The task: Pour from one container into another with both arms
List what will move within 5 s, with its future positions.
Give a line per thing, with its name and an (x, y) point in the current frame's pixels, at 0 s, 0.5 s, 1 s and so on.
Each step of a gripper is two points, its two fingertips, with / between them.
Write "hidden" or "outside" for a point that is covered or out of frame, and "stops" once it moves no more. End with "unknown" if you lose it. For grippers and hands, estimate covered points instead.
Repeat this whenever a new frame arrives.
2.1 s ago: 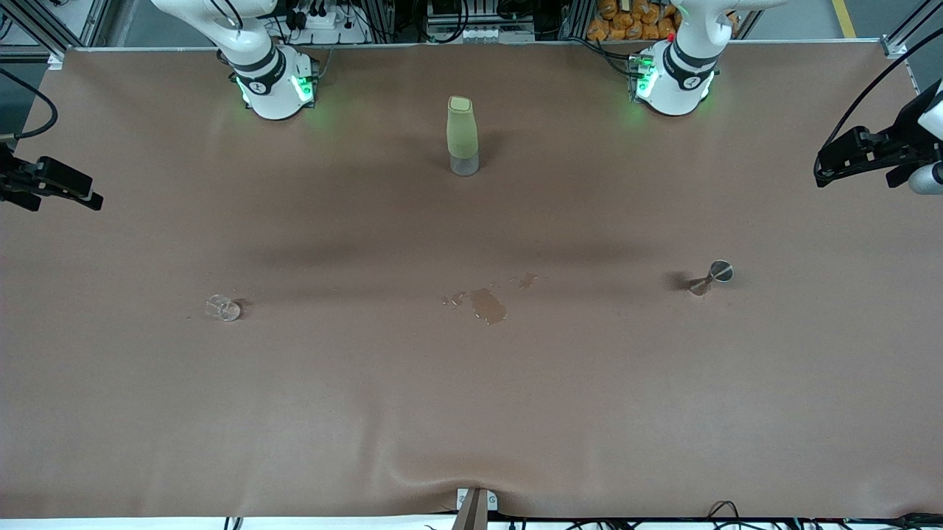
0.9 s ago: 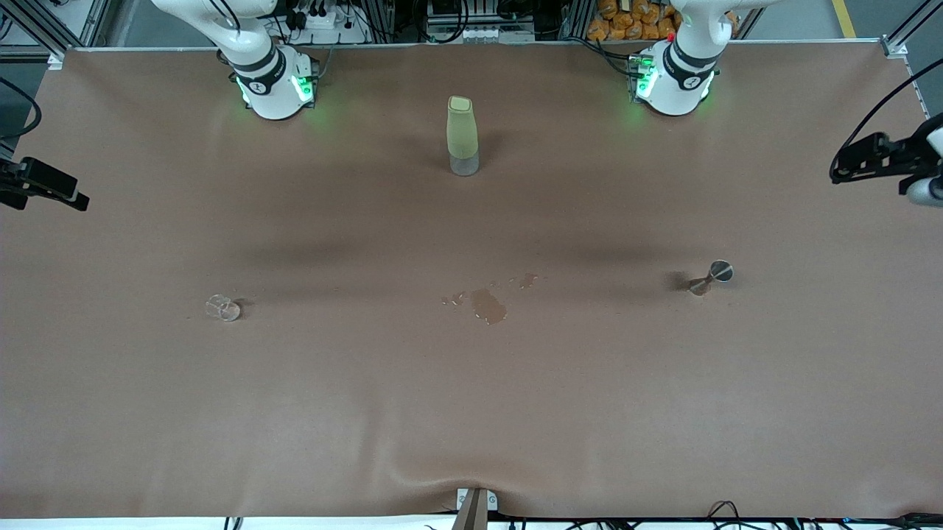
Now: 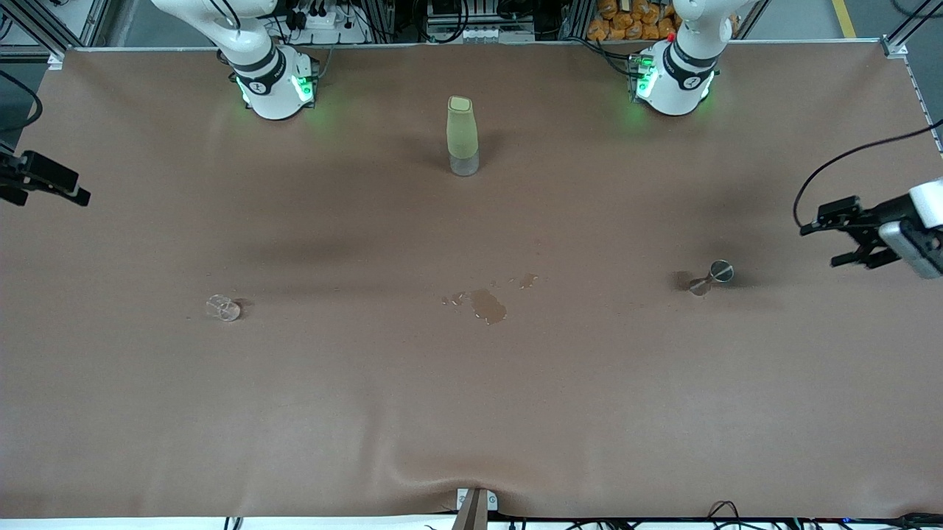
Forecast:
robot's left gripper: (810, 234)/(839, 262) (781, 242)/(797, 278) (751, 250)/(756, 290) (733, 262)/(739, 301) (716, 270)/(723, 305) (708, 271)/(715, 303) (705, 270)/(711, 299) (700, 275)/(704, 294) stops
robot's right gripper: (27, 201)/(87, 202) (8, 185)/(72, 174) outside/(37, 155) outside/(2, 157) (23, 245)/(37, 195) (97, 287)/(106, 245) (151, 305)/(162, 267) (171, 313)/(186, 277) (191, 316)/(207, 281) (195, 319)/(213, 284) (208, 322)/(226, 288)

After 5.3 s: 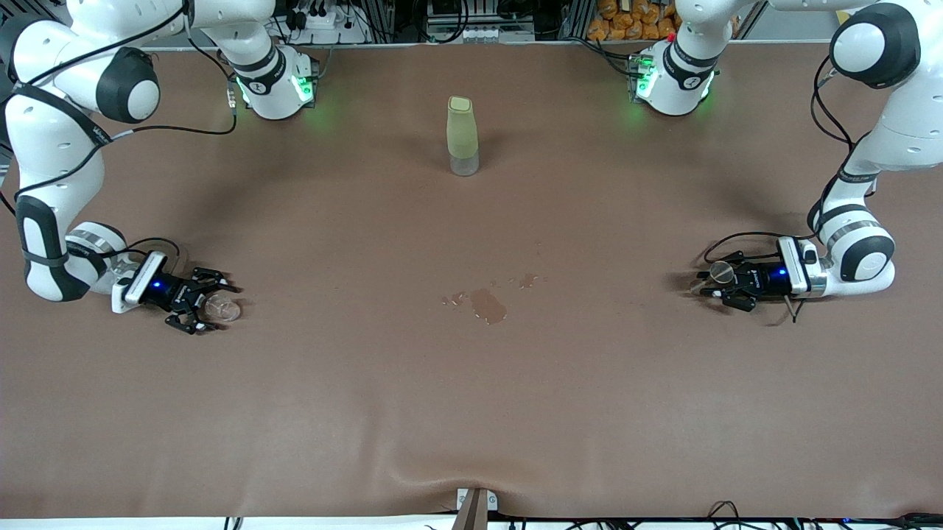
small clear glass beaker: (224, 308) (224, 308) (224, 308) (233, 307) (241, 307) (228, 307) (221, 292) (262, 276) (303, 260) (355, 259) (403, 262)
steel jigger: (712, 278) (711, 278) (709, 278) (662, 292) (610, 306) (522, 315) (484, 316) (469, 314) (453, 312) (448, 313) (445, 313)
robot's left gripper: (704, 276)/(707, 291) (705, 276)/(708, 290) (704, 278)/(706, 286) (672, 279)/(672, 288) (606, 305)/(605, 315) (517, 314)/(517, 324) (477, 314)/(477, 324) (453, 311)/(454, 320) (449, 310)/(450, 319) (445, 311)/(446, 321) (441, 311)/(443, 321)
robot's right gripper: (218, 325)/(235, 290) (225, 328)/(243, 293) (238, 320)/(246, 305) (246, 316)/(249, 310) (266, 316)/(268, 310) (258, 319)/(260, 312) (243, 297)/(245, 288) (265, 266)/(267, 257) (332, 264)/(332, 255) (394, 266)/(396, 257) (439, 273)/(441, 264)

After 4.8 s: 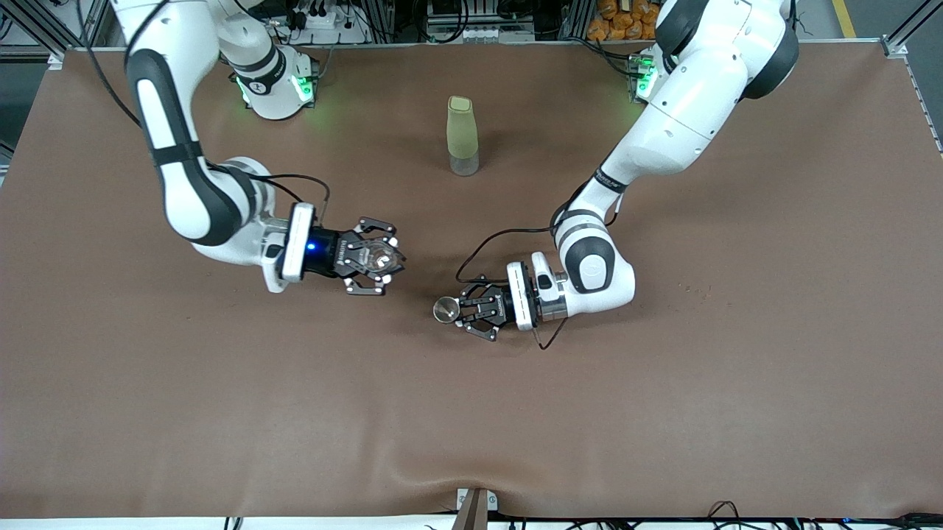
small clear glass beaker: (383, 259) (423, 265) (445, 266) (446, 269) (443, 271) (443, 272) stops
robot's right gripper: (419, 269)/(421, 261) (460, 277)/(462, 268) (482, 276)/(483, 267) (483, 278)/(485, 269) (483, 279)/(484, 270) (482, 279)/(483, 271) (483, 278)/(484, 270) (492, 270)/(493, 263) stops

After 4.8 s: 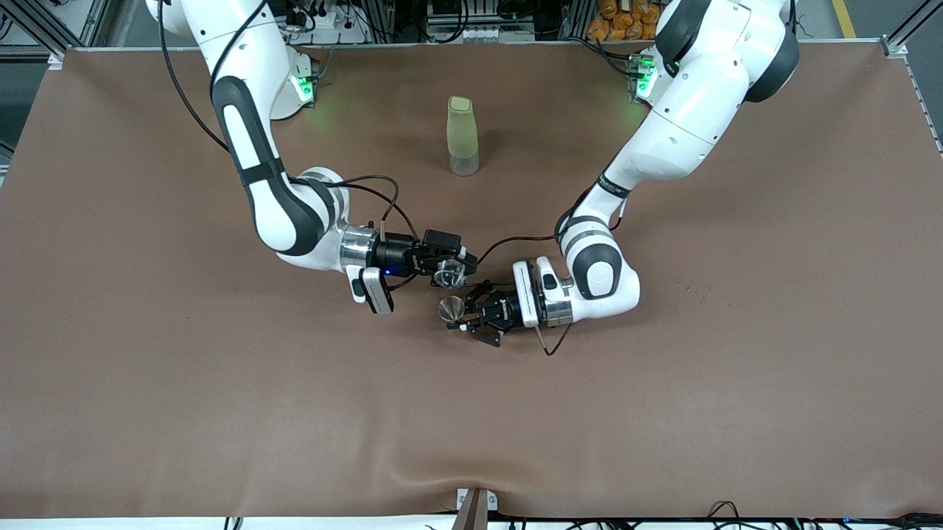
small clear glass beaker: (451, 272) (451, 275) (451, 277) (451, 276) (453, 275) (451, 275) (428, 276) (401, 276) (351, 280) (293, 276) (251, 269)
steel jigger: (452, 314) (452, 311) (452, 311) (452, 311) (452, 311) (452, 311) (474, 319) (500, 329) (555, 337) (626, 320) (669, 297)
robot's left gripper: (448, 316)/(450, 326) (449, 313)/(450, 323) (449, 313)/(450, 323) (448, 312)/(450, 322) (448, 312)/(449, 322) (449, 313)/(450, 322) (451, 314)/(452, 324) (474, 328)/(475, 338) (544, 339)/(545, 350) (626, 320)/(627, 329) (666, 288)/(665, 297)
robot's right gripper: (493, 270)/(493, 265) (493, 271)/(493, 267) (493, 271)/(493, 267) (494, 271)/(494, 268) (497, 268)/(496, 266) (494, 270)/(493, 269) (493, 273)/(492, 272) (476, 268)/(475, 262) (387, 281)/(386, 273) (328, 279)/(327, 270) (281, 271)/(280, 264)

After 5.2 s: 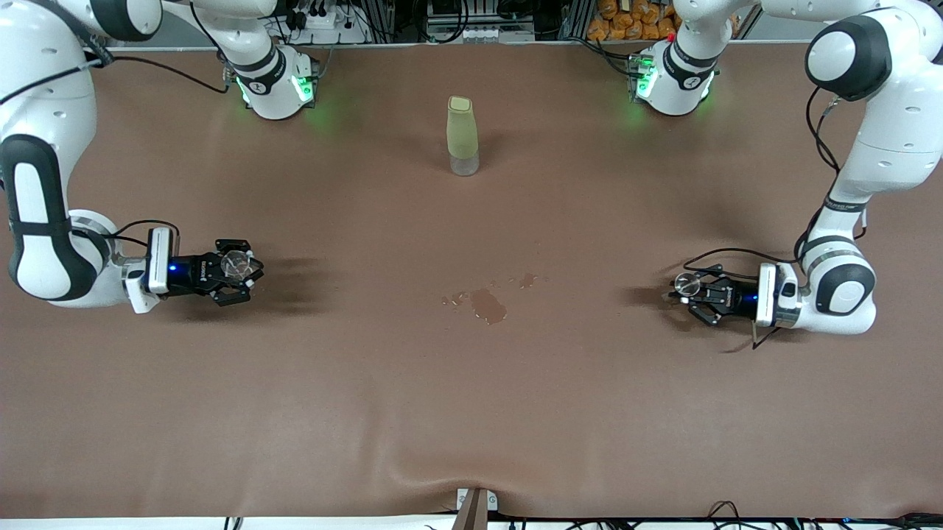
small clear glass beaker: (240, 266) (241, 276) (248, 290) (253, 295) stops
steel jigger: (679, 290) (685, 285) (689, 283) (694, 280) (695, 277) stops
robot's left gripper: (675, 284)/(674, 293) (681, 278)/(679, 287) (684, 276)/(683, 285) (690, 275)/(689, 284) (690, 272)/(689, 281) (689, 271)/(688, 279) (689, 269)/(687, 278) (696, 254)/(691, 288) (746, 242)/(735, 280) (805, 244)/(797, 285) (825, 232)/(833, 266)
robot's right gripper: (273, 271)/(273, 264) (271, 283)/(272, 276) (278, 300)/(279, 293) (280, 302)/(282, 296) (279, 306)/(280, 300) (271, 315)/(278, 290) (250, 307)/(256, 270) (184, 295)/(186, 255) (114, 262)/(119, 223) (44, 219)/(60, 183) (23, 176)/(61, 152)

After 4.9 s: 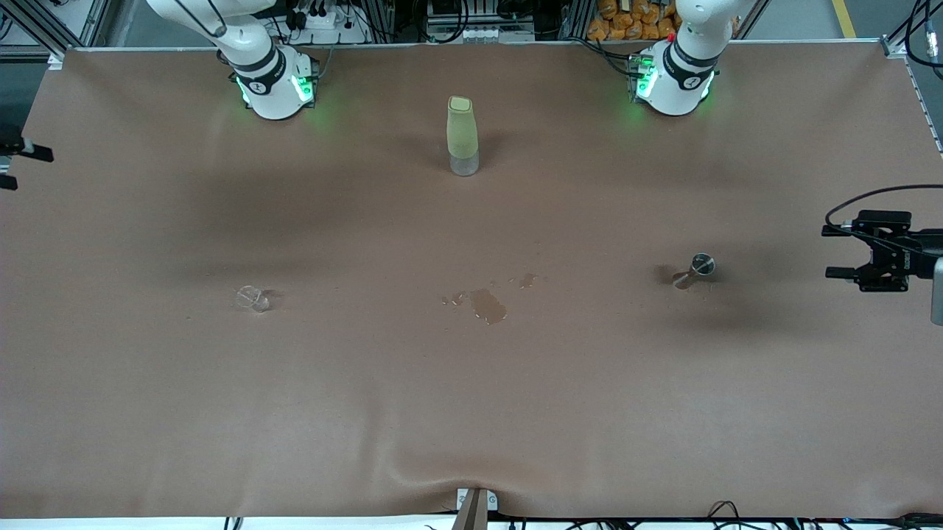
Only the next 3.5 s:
robot's left gripper: (830, 233)/(834, 271) (804, 215)/(836, 241) (799, 204)/(848, 221) (826, 196)/(887, 215) (849, 194)/(916, 201) (825, 191)/(890, 194) (803, 174)/(866, 171) (809, 165)/(871, 161)
robot's right gripper: (18, 182)/(53, 156) (53, 158)/(106, 145) (50, 159)/(108, 150) (33, 193)/(98, 186) (28, 171)/(92, 166) stops

